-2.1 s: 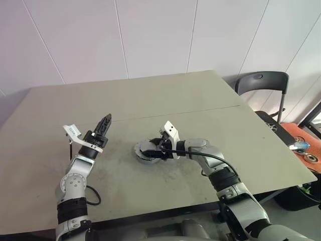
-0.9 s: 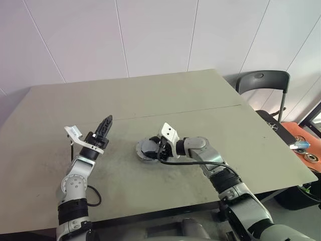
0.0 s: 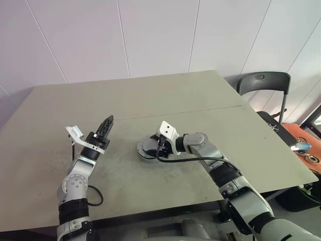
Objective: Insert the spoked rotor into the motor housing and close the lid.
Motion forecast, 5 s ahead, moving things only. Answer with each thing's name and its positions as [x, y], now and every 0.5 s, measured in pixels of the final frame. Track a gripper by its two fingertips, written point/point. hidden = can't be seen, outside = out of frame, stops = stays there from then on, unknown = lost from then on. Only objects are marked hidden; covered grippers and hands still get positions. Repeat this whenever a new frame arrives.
round grey lid: [149, 147] [150, 149] [153, 149] [155, 149] [158, 151] [161, 152] stops
round grey motor housing: [150, 152] [151, 153] [153, 153] [156, 153] [159, 154] [162, 156] stops
right gripper: [145, 152]/[150, 138] [146, 153]/[150, 139] [148, 153]/[152, 139] [151, 154]/[154, 139] [154, 156]/[157, 141] [157, 158]/[160, 142] stops

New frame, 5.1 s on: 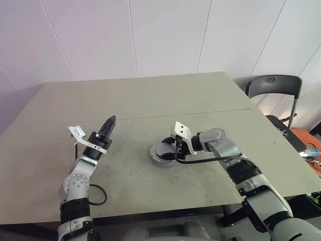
round grey lid: [162, 151] [162, 151] [162, 150] [167, 149] [168, 149] [169, 150] [169, 146] [174, 151] stops
round grey motor housing: [163, 155] [162, 155] [163, 154] [168, 153] [168, 153] [170, 154] [172, 153] [174, 155] stops
right gripper: [159, 157]/[161, 142] [159, 156]/[161, 142] [159, 155]/[161, 140] [164, 154]/[166, 140] [164, 154]/[166, 140] [166, 155]/[168, 140] [166, 152]/[167, 135] [171, 156]/[172, 140] stops

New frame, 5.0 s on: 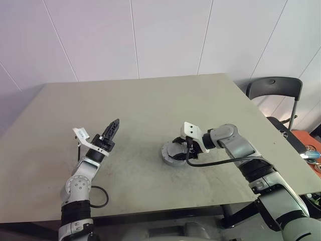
round grey lid: [175, 151] [175, 152] [175, 152] [175, 152] [175, 152] [175, 152] [174, 152] [175, 153] [173, 154] [170, 156] [166, 152]
round grey motor housing: [175, 155] [175, 156] [175, 156] [175, 156] [175, 156] [175, 156] [174, 156] [175, 157] [173, 157] [170, 158] [166, 154]
left gripper: [118, 118]/[119, 122] [125, 119]/[125, 122] [137, 126]/[137, 128] [153, 137]/[152, 140] [164, 145]/[162, 147] [175, 152]/[172, 155] [173, 151]/[170, 155] [174, 151]/[171, 154] [172, 150]/[169, 153] [173, 148]/[170, 152] [166, 142]/[163, 146]
right gripper: [172, 158]/[172, 142] [171, 158]/[173, 143] [172, 158]/[173, 143] [171, 158]/[173, 143] [170, 159]/[173, 143] [170, 159]/[173, 143] [172, 151]/[178, 140] [176, 155]/[185, 148] [176, 159]/[181, 158] [173, 161]/[179, 161] [170, 158]/[176, 159]

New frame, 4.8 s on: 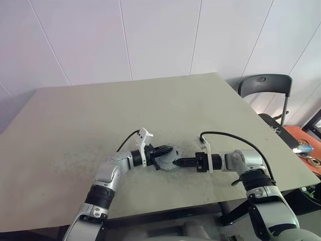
round grey lid: [169, 156] [163, 145] [160, 130] [160, 125] [156, 128] [148, 126] [106, 122] [92, 129] [83, 133] stops
round grey motor housing: [169, 158] [163, 147] [160, 133] [160, 129] [156, 131] [148, 128] [107, 125] [93, 131] [84, 136] stops
left gripper: [173, 148]/[170, 152] [155, 133]/[154, 137] [139, 119]/[139, 125] [148, 122]/[147, 129] [153, 124]/[152, 130] [147, 121]/[145, 127] [102, 117]/[103, 124] [89, 124]/[91, 130] [81, 128]/[83, 134] stops
right gripper: [173, 162]/[178, 162] [167, 152]/[172, 154] [163, 137]/[167, 142] [162, 133]/[166, 140] [159, 137]/[163, 143] [158, 136]/[161, 140] [159, 134]/[160, 137] stops

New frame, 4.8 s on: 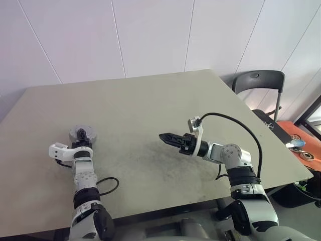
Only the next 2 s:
round grey lid: [83, 134] [82, 134] [82, 134] [79, 134] [77, 136]

